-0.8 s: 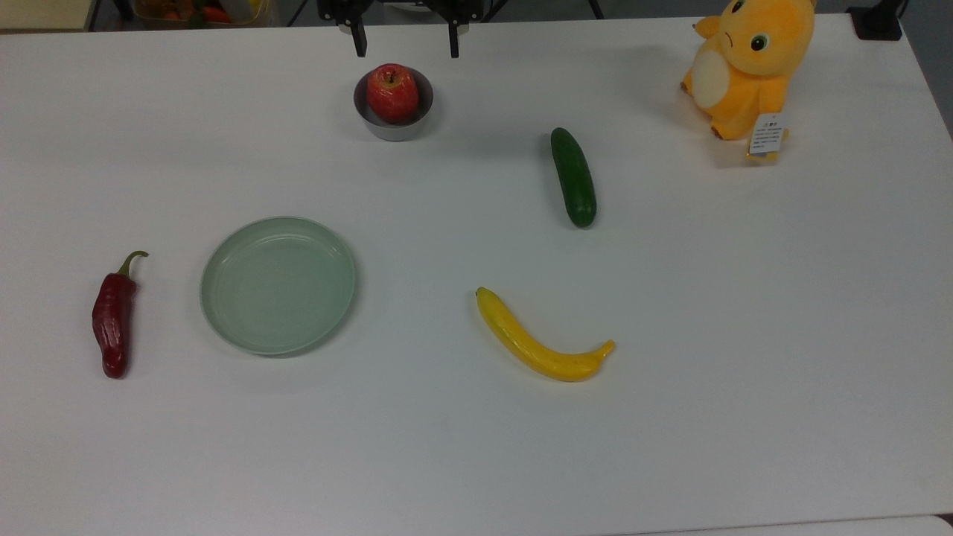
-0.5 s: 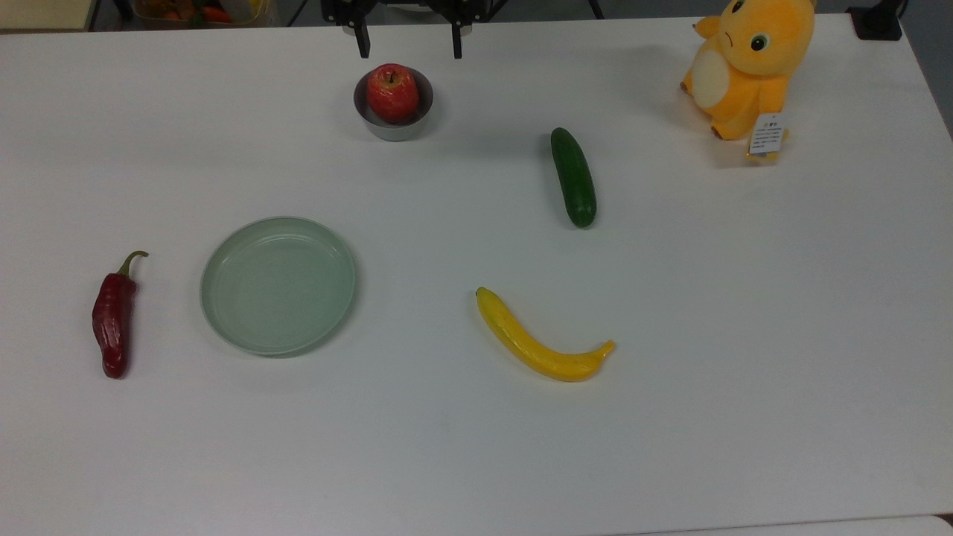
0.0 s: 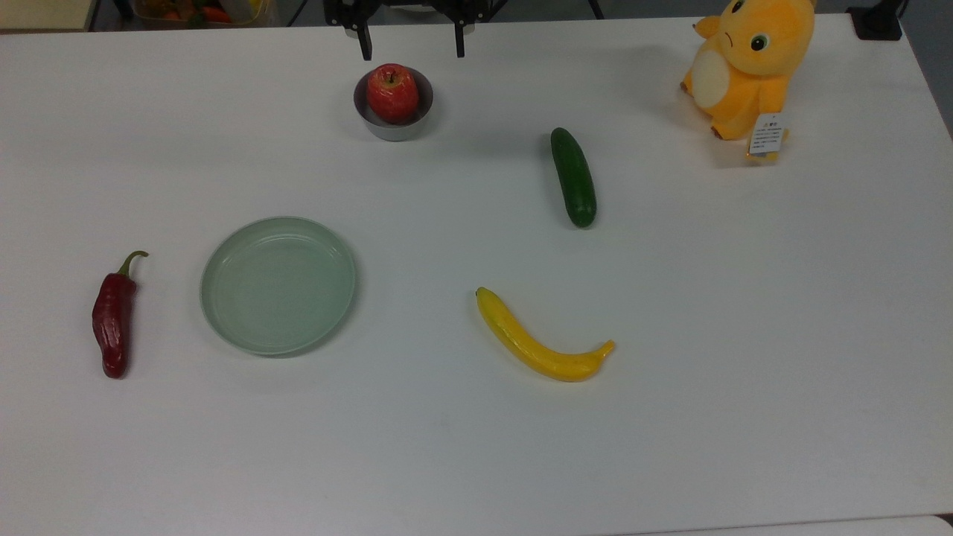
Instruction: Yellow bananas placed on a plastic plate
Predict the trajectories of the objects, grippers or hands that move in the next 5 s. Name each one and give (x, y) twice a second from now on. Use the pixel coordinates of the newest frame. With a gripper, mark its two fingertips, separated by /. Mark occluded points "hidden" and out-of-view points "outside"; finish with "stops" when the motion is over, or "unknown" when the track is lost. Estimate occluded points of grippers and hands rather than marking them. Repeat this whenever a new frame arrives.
yellow banana: (539, 347) (539, 347) (539, 347) (539, 347) (539, 347) (539, 347) (539, 347) (542, 356) (543, 359) (546, 358) (517, 333)
gripper: (372, 54)/(456, 51) (372, 70)/(453, 52) (384, 107)/(461, 87) (413, 185)/(488, 163) (466, 244)/(537, 224) (480, 292)/(545, 275) (481, 323)/(542, 308) (491, 330)/(518, 323) (495, 329)/(515, 324) (498, 330)/(519, 325) (480, 310)/(504, 308)

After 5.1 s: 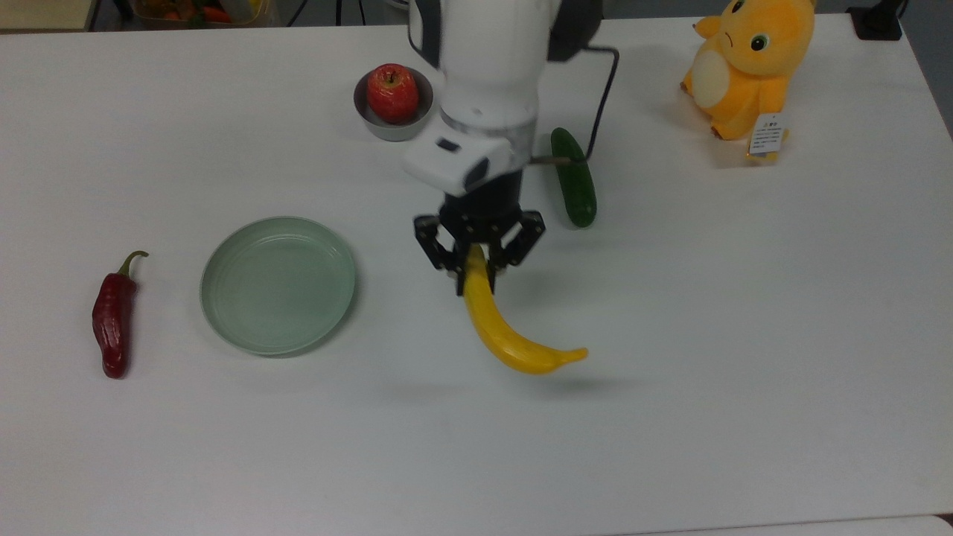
yellow banana: (511, 328) (389, 282) (279, 257) (272, 271) (266, 288) (256, 295) stops
gripper: (463, 292)/(489, 291) (355, 234)/(383, 236) (231, 215)/(258, 214) (234, 230)/(258, 229) (229, 249)/(252, 249) (202, 242)/(266, 243) (192, 202)/(263, 215) (213, 60)/(289, 84) outside outside (364, 41)/(448, 36)

